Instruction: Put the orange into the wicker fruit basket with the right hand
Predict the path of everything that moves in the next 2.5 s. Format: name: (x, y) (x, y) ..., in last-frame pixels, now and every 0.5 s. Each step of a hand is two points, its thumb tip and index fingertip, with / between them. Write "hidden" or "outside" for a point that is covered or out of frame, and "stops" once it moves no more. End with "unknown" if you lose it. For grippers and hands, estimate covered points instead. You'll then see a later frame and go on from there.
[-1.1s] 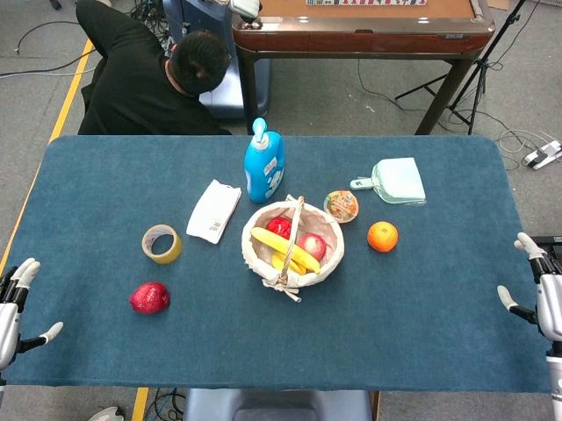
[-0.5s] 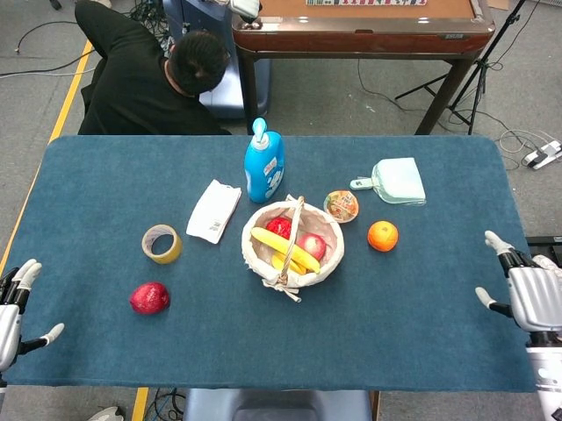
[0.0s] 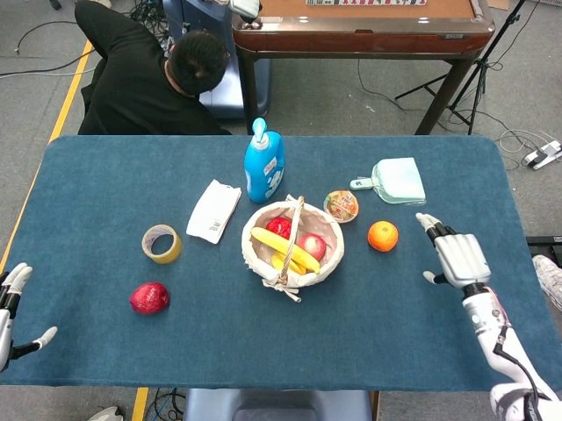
orange: (382, 236) (382, 236) (377, 242) (350, 235) (326, 236) (317, 239)
left robot hand: (55, 329)/(31, 268) (54, 331)/(30, 270) (51, 333)/(25, 272) (47, 334)/(21, 275) stops
right robot hand: (425, 274)/(417, 216) (400, 261)/(392, 207) (382, 257)/(374, 221) (357, 253)/(348, 214) (338, 252)/(325, 206) (370, 250)/(365, 199)

